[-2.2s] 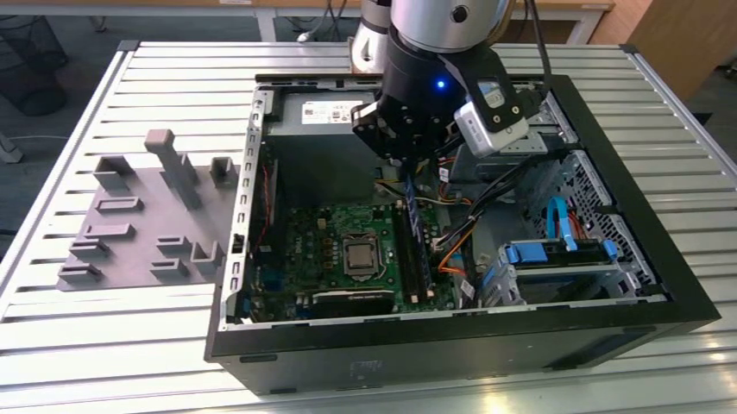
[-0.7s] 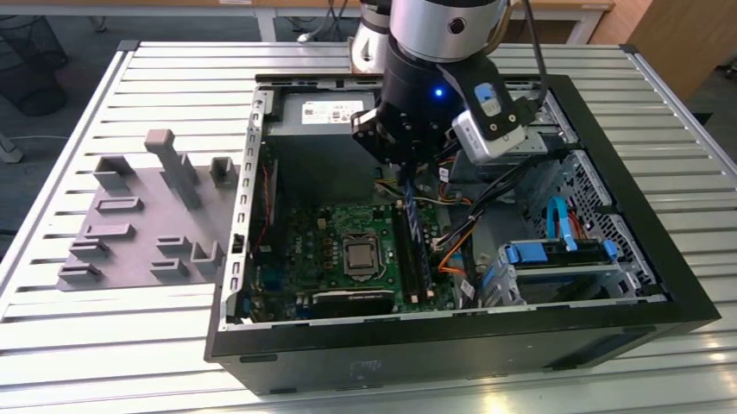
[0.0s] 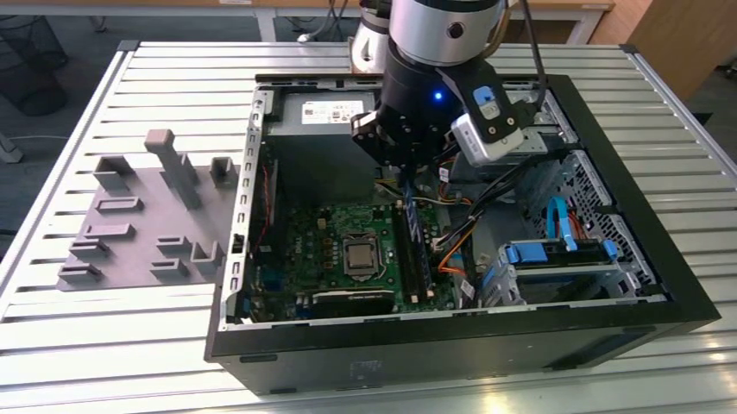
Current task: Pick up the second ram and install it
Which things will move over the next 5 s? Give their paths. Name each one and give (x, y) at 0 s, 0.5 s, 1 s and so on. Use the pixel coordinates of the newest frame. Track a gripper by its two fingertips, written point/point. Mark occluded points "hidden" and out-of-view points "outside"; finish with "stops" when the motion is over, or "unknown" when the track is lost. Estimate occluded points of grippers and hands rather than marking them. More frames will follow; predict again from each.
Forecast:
RAM stick: (410, 201) (410, 204) (409, 204) (409, 206) (409, 207) (408, 209) (408, 212) (408, 214) (407, 215) stops
gripper: (405, 186)/(401, 186) (404, 187)/(401, 187) (404, 188)/(401, 188) (404, 189)/(401, 189) (404, 190)/(401, 190) (403, 192)/(400, 192) (403, 194)/(400, 194) (403, 196)/(399, 196) (402, 199)/(399, 199) stops

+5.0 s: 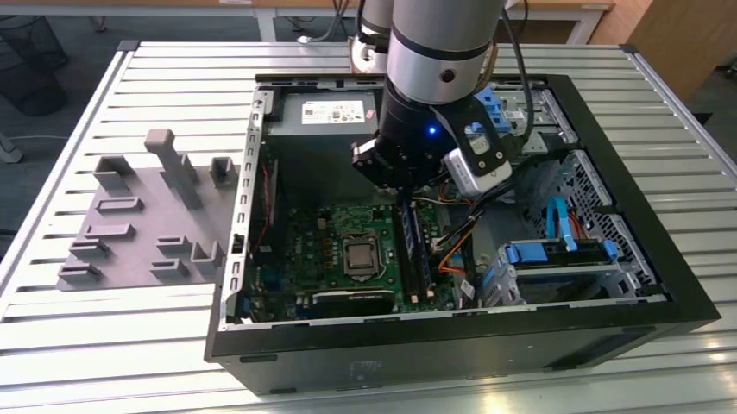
RAM stick: (407, 220) (407, 223) (406, 226) (406, 229) (405, 232) (405, 236) (404, 238) stops
gripper: (402, 204)/(399, 204) (402, 207)/(399, 207) (401, 211)/(398, 211) (400, 215)/(397, 215) (400, 218)/(397, 218) (399, 222)/(396, 222) (398, 225)/(395, 225) (399, 228)/(396, 228) stops

